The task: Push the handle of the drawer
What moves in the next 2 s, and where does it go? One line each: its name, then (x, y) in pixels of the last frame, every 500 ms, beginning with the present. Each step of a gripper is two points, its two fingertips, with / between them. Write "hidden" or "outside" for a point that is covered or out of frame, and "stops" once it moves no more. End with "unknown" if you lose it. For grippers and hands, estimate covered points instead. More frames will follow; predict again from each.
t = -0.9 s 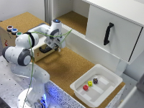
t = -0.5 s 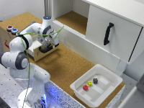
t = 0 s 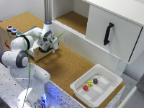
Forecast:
wooden drawer with black handle: (42, 47) (42, 47) (42, 46) (40, 45) (37, 43)
gripper: (54, 49)/(49, 45) (55, 50)/(50, 46) (54, 48)/(51, 46) (51, 47)/(50, 46) (48, 45)/(46, 44)

